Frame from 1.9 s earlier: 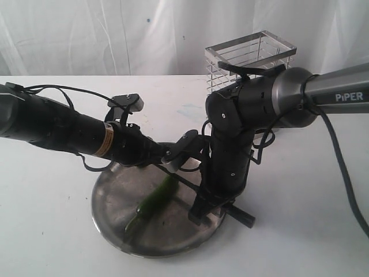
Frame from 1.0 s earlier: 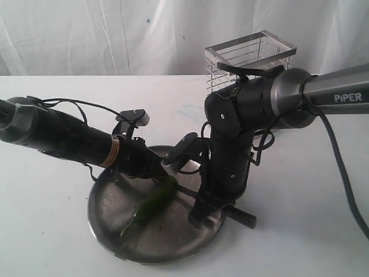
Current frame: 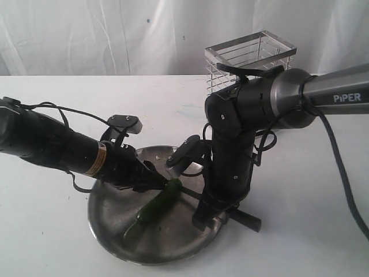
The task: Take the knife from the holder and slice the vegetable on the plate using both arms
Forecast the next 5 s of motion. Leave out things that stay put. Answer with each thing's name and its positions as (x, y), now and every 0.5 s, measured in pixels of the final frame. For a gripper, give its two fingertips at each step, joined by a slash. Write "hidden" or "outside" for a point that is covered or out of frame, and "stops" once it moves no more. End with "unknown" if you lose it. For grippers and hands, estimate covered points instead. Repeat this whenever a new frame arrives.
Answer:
black-handled knife: (208, 201) (209, 202) (210, 203) (215, 198) (218, 195) (215, 194) (207, 187) (199, 180) (195, 176) stops
long green vegetable: (156, 206) (158, 206) (160, 206) (158, 205) (157, 204) (156, 204) (154, 203) (151, 201) (151, 200) stops
round metal plate: (156, 205) (156, 205) (156, 205) (156, 203) (156, 201) (155, 201) (151, 200) (146, 198) (145, 198) stops
small green vegetable slice: hidden hidden (140, 166) (140, 164) (141, 163) (140, 163) (134, 162) (128, 162) (126, 162) hidden hidden
robot's left gripper: (152, 184)/(172, 187) (160, 184)/(177, 192) (152, 205)/(169, 215) (149, 201)/(167, 210) (149, 201)/(167, 209) (149, 201)/(167, 209) (150, 200)/(168, 207) (149, 198)/(168, 205) (146, 201)/(165, 207) (131, 176)/(151, 180) (117, 158)/(138, 159)
robot's right gripper: (220, 224)/(226, 217) (222, 224)/(227, 217) (224, 227)/(229, 220) (244, 230)/(248, 223) (243, 218)/(246, 209) (238, 214)/(241, 206) (233, 212)/(236, 203) (221, 205)/(223, 196) (222, 191)/(224, 183) (220, 193)/(223, 184) (219, 195)/(222, 187)

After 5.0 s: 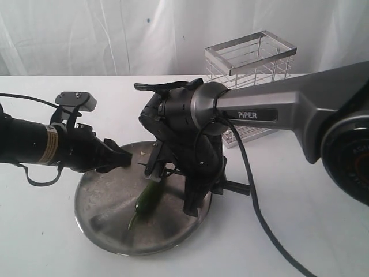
black-handled knife: (194, 177) (194, 177) (194, 177) (194, 179) (195, 181) (192, 190) (190, 194) (190, 194) (196, 198) (188, 201) (178, 196)
long green vegetable: (149, 199) (149, 199) (149, 199) (149, 199) (149, 196) (148, 195) (147, 195) (147, 195) (148, 197) (134, 209) (126, 209)
round metal plate: (143, 198) (143, 198) (143, 198) (143, 198) (142, 199) (139, 199) (138, 200) (138, 200) (137, 201) (135, 202) (128, 201)
robot's left gripper: (117, 158)/(138, 159) (125, 162)/(144, 161) (134, 156)/(153, 155) (136, 169)/(156, 171) (139, 169)/(158, 171) (141, 169)/(160, 171) (142, 169)/(161, 171) (143, 170)/(162, 171) (150, 173)/(168, 173) (144, 170)/(163, 171) (129, 147)/(149, 150)
robot's right gripper: (219, 195)/(222, 187) (219, 195)/(222, 187) (219, 195)/(222, 187) (220, 196)/(223, 188) (218, 203)/(221, 195) (213, 216)/(217, 208) (204, 223)/(210, 215) (206, 223)/(212, 214) (210, 232)/(216, 223) (201, 229)/(206, 221) (191, 221)/(196, 213)

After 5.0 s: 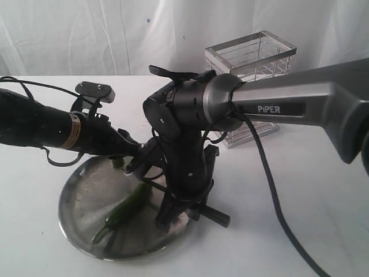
black-handled knife: (178, 196) (169, 197) (171, 196) (173, 196) (173, 197) (172, 199) (172, 199) (173, 198) stops
round metal plate: (128, 201) (130, 204) (132, 204) (133, 205) (133, 205) (133, 205) (134, 205) (135, 205) (136, 205) stops
robot's left gripper: (129, 147)/(149, 150) (119, 151)/(138, 150) (102, 167)/(120, 163) (114, 205)/(134, 206) (113, 205)/(134, 207) (112, 203)/(133, 205) (111, 204)/(132, 206) (108, 194)/(129, 196) (91, 158)/(115, 159) (107, 155)/(129, 155) (112, 164)/(133, 165)
robot's right gripper: (191, 221)/(196, 213) (185, 222)/(190, 215) (186, 223)/(191, 216) (190, 221)/(195, 214) (187, 226)/(192, 218) (184, 229)/(189, 222) (187, 227)/(192, 219) (190, 225)/(195, 218) stops

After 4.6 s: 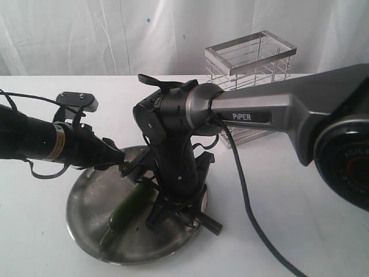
black-handled knife: (174, 198) (176, 199) (176, 198) (178, 198) (191, 202) (202, 206) (208, 209) (208, 209) stops
long green vegetable: (129, 210) (131, 211) (134, 210) (138, 210) (146, 214) (153, 217) (158, 220) (158, 220) (159, 220) (159, 220) (156, 216)
round metal plate: (137, 205) (139, 206) (140, 206) (141, 207) (148, 209) (152, 211) (156, 213) (156, 213) (157, 214) (157, 214) (160, 212)
small green vegetable slice: (123, 166) hidden hidden hidden hidden (136, 170) (138, 172) (139, 172) (139, 173) hidden hidden
robot's left gripper: (108, 158)/(130, 159) (113, 166)/(134, 166) (117, 174)/(137, 175) (117, 175)/(137, 175) (123, 176)/(143, 177) (115, 154)/(136, 156) (120, 191)/(139, 196) (137, 214)/(157, 227) (135, 212)/(160, 233) (138, 220)/(163, 241) (146, 218)/(163, 228)
robot's right gripper: (190, 226)/(195, 219) (191, 227)/(196, 220) (192, 227)/(197, 220) (192, 225)/(198, 218) (211, 226)/(215, 218) (224, 232)/(228, 224) (229, 234)/(233, 226) stops

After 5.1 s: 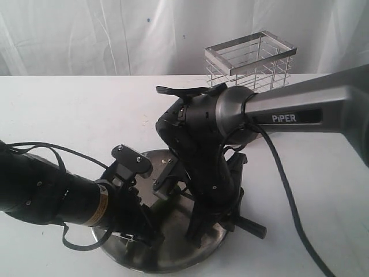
black-handled knife: (211, 208) (211, 203) (230, 202) (233, 200) (217, 193) (211, 194) (195, 202) (211, 190) (231, 215) (230, 217) (222, 210)
long green vegetable: (156, 215) (152, 213) (156, 208) (163, 204) (171, 207) (171, 207) (174, 219) (174, 221) stops
round metal plate: (160, 211) (161, 211) (181, 215) (188, 215) stops
small green vegetable slice: hidden (146, 170) (158, 173) (163, 174) (164, 175) hidden hidden (164, 175) (164, 175) (164, 175) hidden
robot's left gripper: (146, 217)/(163, 227) (144, 216)/(162, 223) (145, 215)/(162, 223) (158, 210)/(176, 216) (165, 214)/(183, 220) (164, 214)/(181, 221) (162, 214)/(182, 222) (157, 216)/(183, 232) (138, 170)/(166, 185) (134, 144)/(163, 155) (143, 150)/(172, 161)
robot's right gripper: (231, 232)/(235, 224) (235, 225)/(239, 217) (257, 226)/(259, 217) (262, 224)/(264, 215) (239, 216)/(241, 207) (230, 219)/(233, 210) (213, 227)/(216, 219) (220, 207)/(226, 199) (246, 249)/(252, 241) (250, 252)/(255, 243) (236, 238)/(241, 230)

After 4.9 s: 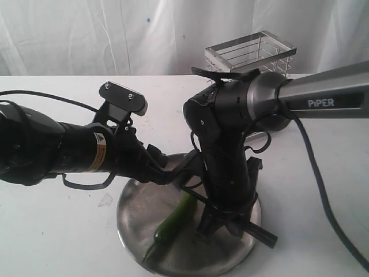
robot's left gripper: (144, 151)/(173, 162) (138, 164)/(164, 174) (142, 162)/(168, 172) (143, 161)/(169, 171) (146, 171)/(168, 180) (133, 159)/(150, 159) (156, 173)/(157, 173) (169, 181)/(171, 181) (175, 198)/(176, 198) (178, 198)/(180, 197) (178, 197)/(180, 197)
robot's right gripper: (238, 240)/(243, 232) (236, 239)/(241, 231) (240, 235)/(245, 227) (237, 240)/(241, 233) (239, 242)/(243, 234) (236, 243)/(241, 235) (236, 243)/(241, 235) (236, 243)/(241, 235) (237, 243)/(241, 236) (239, 244)/(243, 236) (239, 253)/(244, 245)

